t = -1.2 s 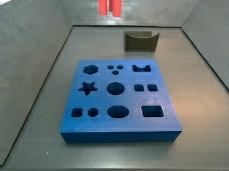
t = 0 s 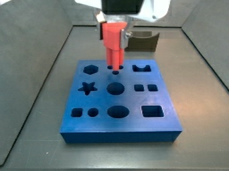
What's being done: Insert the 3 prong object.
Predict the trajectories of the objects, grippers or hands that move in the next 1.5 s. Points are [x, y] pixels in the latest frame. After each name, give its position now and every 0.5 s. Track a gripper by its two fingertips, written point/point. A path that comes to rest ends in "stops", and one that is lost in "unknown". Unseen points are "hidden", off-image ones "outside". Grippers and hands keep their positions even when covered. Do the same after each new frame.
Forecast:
red three-prong peg: [115, 44] [115, 50] [115, 56] [114, 63]
robot gripper: [101, 39]/[123, 48] [103, 46]/[122, 55] [104, 52]/[122, 62] [105, 58]/[121, 67]

